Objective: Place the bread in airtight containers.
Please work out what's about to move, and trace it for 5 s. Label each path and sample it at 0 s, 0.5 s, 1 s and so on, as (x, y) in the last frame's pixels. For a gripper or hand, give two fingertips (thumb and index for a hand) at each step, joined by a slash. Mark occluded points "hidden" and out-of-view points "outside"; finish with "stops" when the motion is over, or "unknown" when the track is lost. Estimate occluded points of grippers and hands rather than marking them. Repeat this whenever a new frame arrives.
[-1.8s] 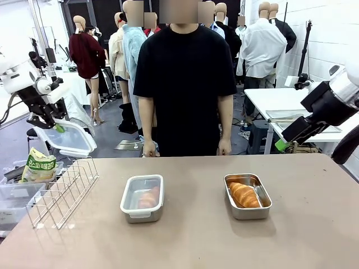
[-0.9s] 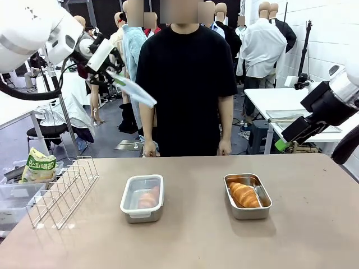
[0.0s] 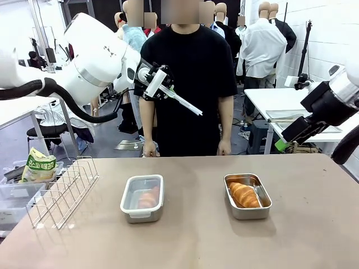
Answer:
hand on the left: (154, 156)/(149, 159) (154, 156)/(149, 159) (154, 156)/(150, 159) (156, 144)/(152, 148) (154, 94)/(151, 99) (156, 90)/(155, 97) (157, 87)/(159, 95) (160, 86)/(161, 95) (162, 85)/(164, 95) (163, 85)/(166, 96) (164, 85)/(166, 97)
hand on the right: (221, 155)/(225, 157) (221, 155)/(225, 157) (221, 155)/(225, 158) (216, 144)/(219, 151) (202, 103)/(195, 121) (200, 106)/(193, 116) (198, 108)/(192, 113) (198, 108)/(193, 114) (199, 109)/(194, 115) stops
robot's left gripper: (174, 97)/(176, 95) (173, 99)/(174, 97) (174, 98)/(175, 96) (174, 98)/(175, 96) (174, 98)/(175, 96) (173, 98)/(175, 96) (173, 98)/(175, 95) (173, 98)/(175, 95) (171, 100)/(177, 90) (165, 102)/(178, 83) (165, 102)/(179, 81)

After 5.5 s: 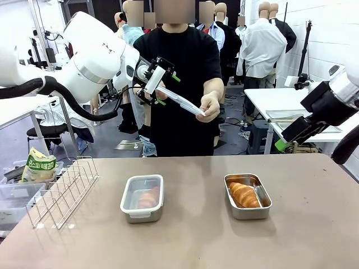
clear plastic lid with white rim: (181, 100) (212, 122) (242, 174) (248, 190) stops
hand on the left: (164, 85)/(166, 97) (193, 114)/(191, 124) (220, 168)/(214, 177) (228, 183)/(221, 190) (226, 174)/(219, 185) (225, 165)/(222, 178) (228, 163)/(234, 171) (206, 161)/(212, 165) (167, 157)/(167, 161) (144, 155)/(140, 159) (146, 155)/(142, 159)
hand on the right: (201, 109)/(196, 115) (228, 120)/(235, 129) (254, 166)/(266, 174) (260, 181)/(272, 189) (260, 184)/(274, 193) (254, 187)/(269, 200) (240, 192)/(256, 211) (229, 182)/(242, 199) (220, 163)/(226, 171) (215, 152)/(217, 154) (215, 152)/(218, 155)

